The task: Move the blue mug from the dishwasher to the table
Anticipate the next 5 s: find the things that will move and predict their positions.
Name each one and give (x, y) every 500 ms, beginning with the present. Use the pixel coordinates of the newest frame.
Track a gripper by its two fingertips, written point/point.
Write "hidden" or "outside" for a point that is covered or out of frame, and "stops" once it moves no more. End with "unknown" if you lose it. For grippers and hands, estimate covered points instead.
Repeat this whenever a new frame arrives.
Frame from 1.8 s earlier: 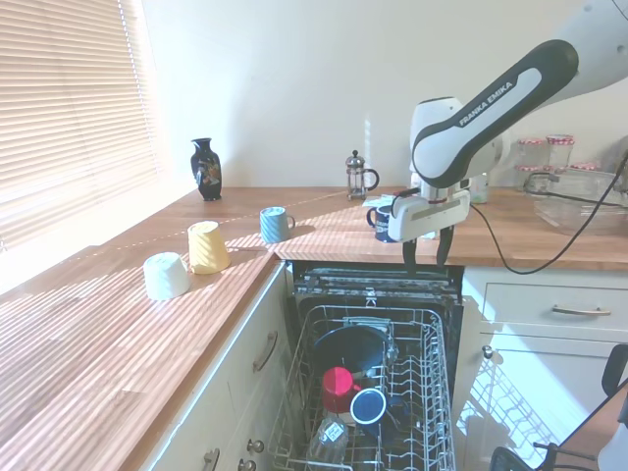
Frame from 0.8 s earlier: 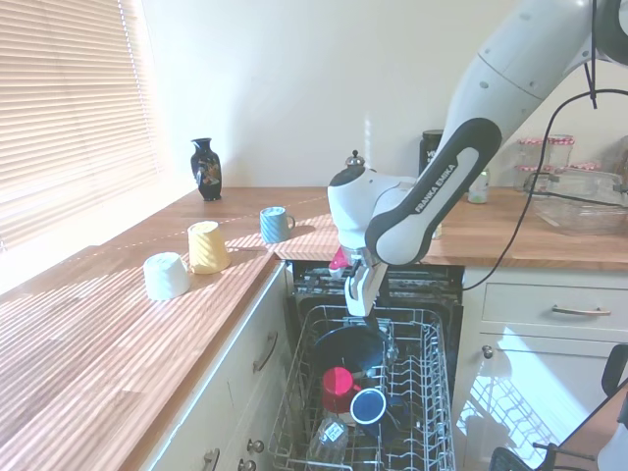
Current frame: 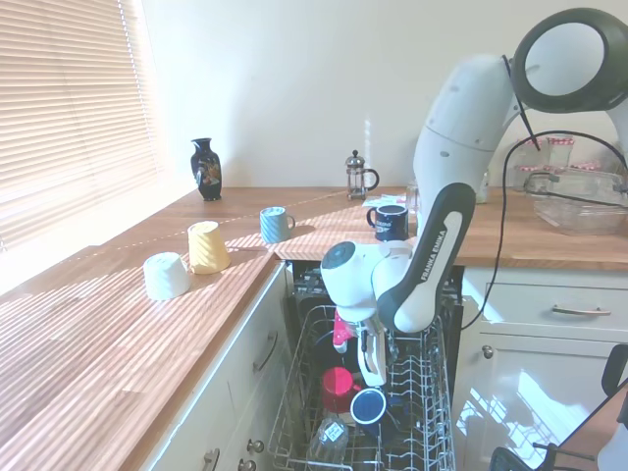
dark blue mug with white rim: (375, 415) (375, 415) (375, 415) (375, 415) (375, 415) (373, 414) (371, 415) (370, 413) (364, 402) (353, 378) (332, 338)
robot gripper: (386, 400)/(385, 368) (387, 421)/(385, 388) (389, 428)/(387, 395) (392, 435)/(389, 401) (394, 437)/(391, 407) (393, 431)/(391, 413) (390, 424)/(389, 415) (388, 421)/(387, 414) (381, 410)/(380, 403) (367, 386)/(367, 379) (346, 344)/(347, 337)

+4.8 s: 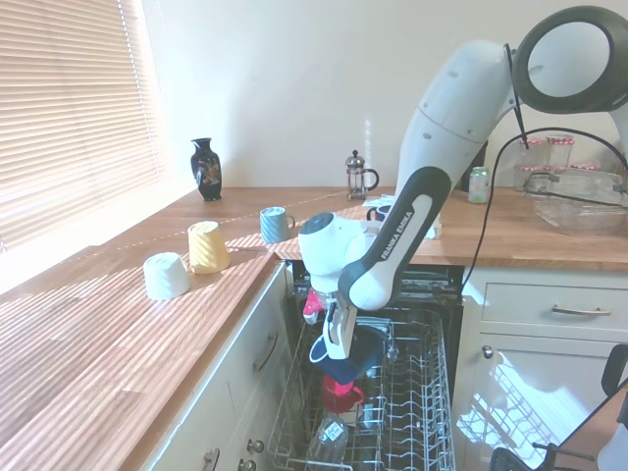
dark blue mug with white rim: (338, 359) (324, 306) (327, 271) (341, 249) (354, 227) (353, 232) (355, 234) (356, 229) stops
robot gripper: (351, 366)/(352, 359) (337, 310)/(339, 304) (340, 275)/(342, 271) (353, 255)/(356, 252) (366, 235)/(370, 233) (365, 239)/(369, 237) (367, 243)/(371, 241) (367, 238)/(371, 236) (363, 239)/(368, 236) (359, 245)/(368, 241) (360, 255)/(379, 248)

